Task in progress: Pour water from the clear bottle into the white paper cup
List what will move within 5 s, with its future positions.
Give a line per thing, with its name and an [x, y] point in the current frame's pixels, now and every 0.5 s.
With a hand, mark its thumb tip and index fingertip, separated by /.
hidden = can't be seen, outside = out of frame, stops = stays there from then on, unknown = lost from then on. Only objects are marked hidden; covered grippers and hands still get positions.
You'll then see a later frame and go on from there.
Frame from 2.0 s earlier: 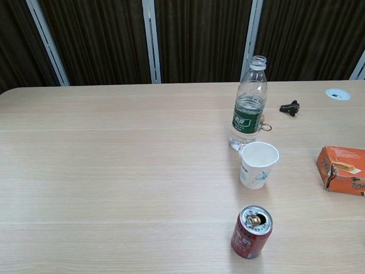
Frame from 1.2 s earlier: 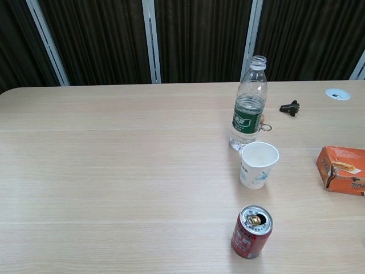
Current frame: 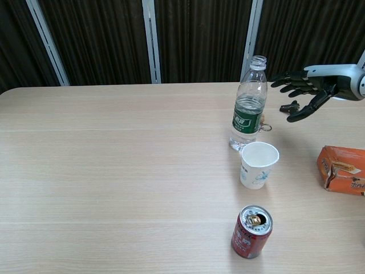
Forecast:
clear water bottle with green label: [249, 106] [249, 106] [248, 106] [248, 106] [247, 105] [247, 104] [268, 80] [306, 71] [324, 95] [326, 104] [325, 102]
five-fingered robot hand: [287, 119]/[267, 81] [258, 126]/[246, 87] [239, 124]/[232, 88] [236, 121]/[233, 86] [233, 116]/[234, 90] [233, 112]/[235, 89] [253, 95]/[253, 71] [291, 95]/[290, 62] [311, 118]/[306, 81] [317, 125]/[303, 84] [318, 122]/[302, 83]

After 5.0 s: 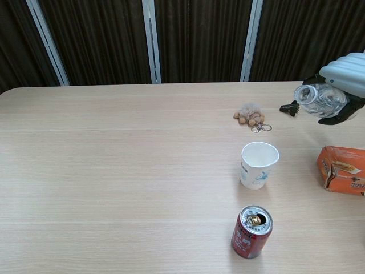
clear water bottle with green label: [325, 102] [319, 107] [312, 113] [311, 114] [312, 114] [313, 114] [313, 113] [312, 112] [306, 106] [291, 93] [273, 96]
five-fingered robot hand: [318, 122]/[302, 83] [314, 126]/[297, 91] [309, 131]/[291, 98] [310, 131]/[290, 100] [314, 129]/[291, 99] [316, 128]/[293, 98] [317, 127]/[293, 97] [314, 125]/[292, 95] [299, 124]/[286, 89] [277, 113]/[276, 81] [256, 111]/[259, 87]

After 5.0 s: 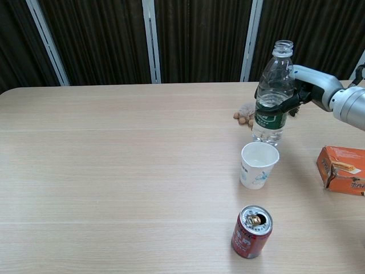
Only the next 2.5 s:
clear water bottle with green label: [273, 96] [271, 102] [271, 107] [271, 109] [277, 109] [279, 108]
five-fingered robot hand: [256, 111]/[259, 87] [254, 119]/[257, 94] [257, 125]/[256, 95] [265, 130]/[258, 93] [278, 130]/[271, 89] [310, 129]/[297, 79]

